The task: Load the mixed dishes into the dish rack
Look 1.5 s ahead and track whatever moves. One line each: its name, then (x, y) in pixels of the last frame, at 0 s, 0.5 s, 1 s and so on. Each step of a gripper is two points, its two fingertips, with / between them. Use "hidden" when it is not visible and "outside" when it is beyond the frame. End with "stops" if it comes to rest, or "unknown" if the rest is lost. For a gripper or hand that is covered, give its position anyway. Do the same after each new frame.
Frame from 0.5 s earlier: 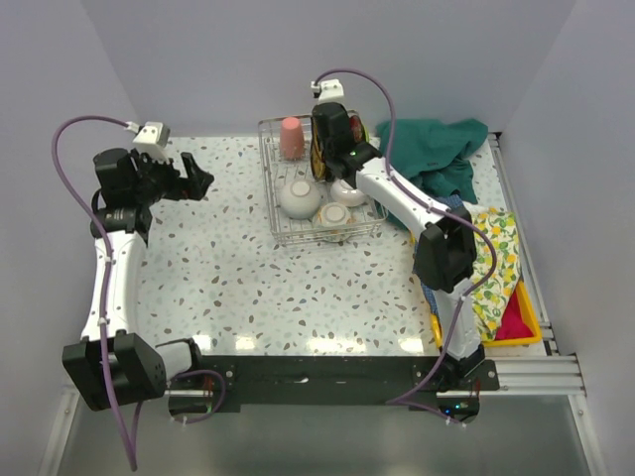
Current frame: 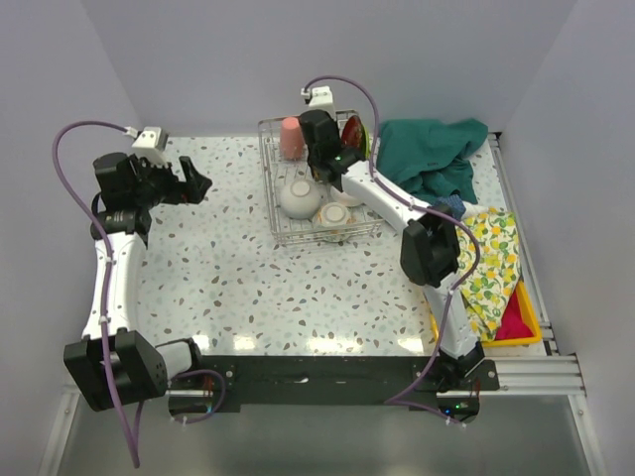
robot's left gripper: (178, 177)/(209, 180) (178, 180)/(210, 183) (180, 182)/(210, 184) (189, 187)/(219, 190)
robot's right gripper: (329, 133)/(331, 132) (320, 146)/(322, 146) (297, 160)/(328, 152) (337, 166)/(372, 155)

